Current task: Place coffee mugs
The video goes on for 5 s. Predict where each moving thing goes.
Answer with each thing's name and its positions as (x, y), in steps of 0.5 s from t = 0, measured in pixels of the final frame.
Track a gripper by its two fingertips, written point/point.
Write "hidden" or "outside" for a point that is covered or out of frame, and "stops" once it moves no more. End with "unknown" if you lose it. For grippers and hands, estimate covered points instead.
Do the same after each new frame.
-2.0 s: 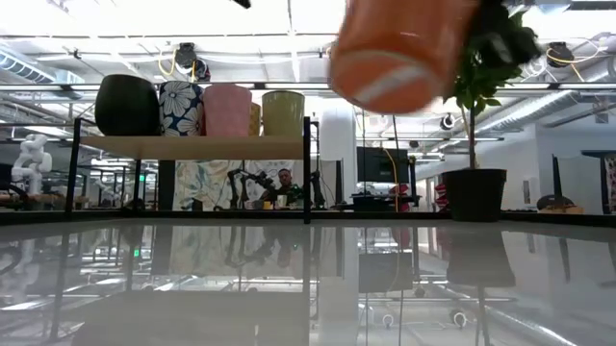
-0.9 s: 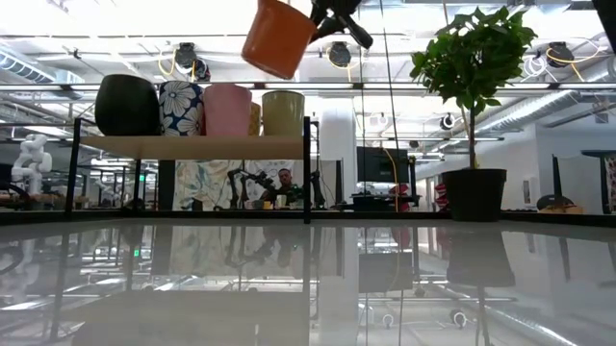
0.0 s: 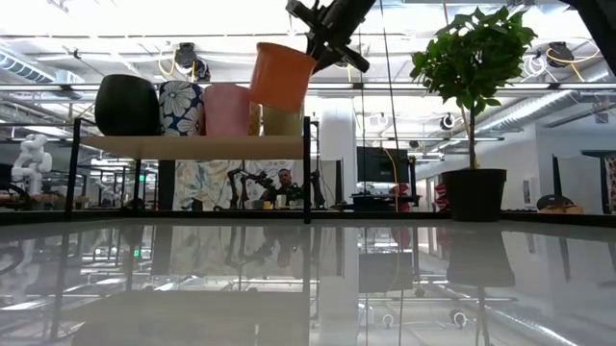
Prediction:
orange ceramic pot: (282, 76) (281, 78) (280, 89) (277, 101) (275, 104) stops
robot's right gripper: (301, 75)/(302, 75) (300, 76)/(301, 77) (299, 82)/(300, 83) (297, 86)/(303, 89) (299, 65)/(306, 71) (279, 49)/(280, 53) (280, 89)/(280, 89) (284, 93)/(284, 93) (283, 91)/(283, 91) (308, 20)/(308, 20) outside

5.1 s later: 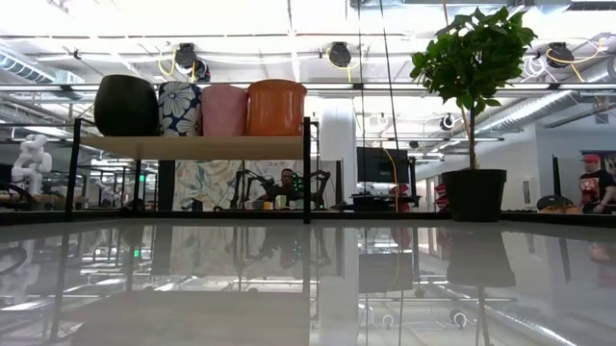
robot's left gripper: outside outside outside outside (129, 20)/(129, 20) (125, 24)/(125, 24) (146, 53)/(146, 53) (151, 73)/(151, 73) (161, 82)/(161, 82) (163, 85)/(163, 85) (160, 94)/(160, 94)
robot's right gripper: outside outside (417, 27)/(417, 27) (431, 73)/(431, 73) (442, 83)/(442, 83) (455, 94)/(455, 94) (465, 100)/(465, 100) (478, 90)/(478, 90) (477, 88)/(477, 88) (475, 94)/(475, 94) (491, 94)/(491, 94)

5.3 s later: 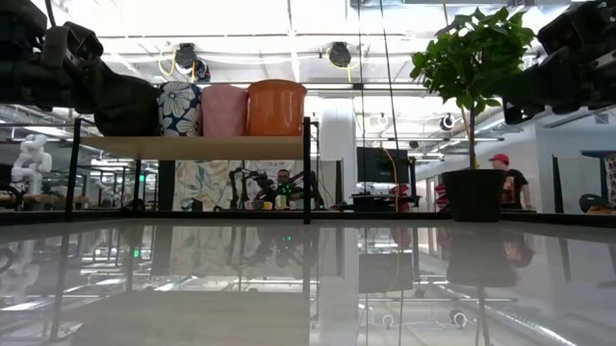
robot's left gripper: (160, 94)/(160, 94) (159, 94)/(159, 94) (158, 94)/(158, 94) (149, 80)/(149, 80) (148, 76)/(148, 76) (141, 77)/(141, 77) stops
robot's right gripper: (494, 100)/(494, 100) (489, 99)/(489, 99) (490, 79)/(490, 79) stops

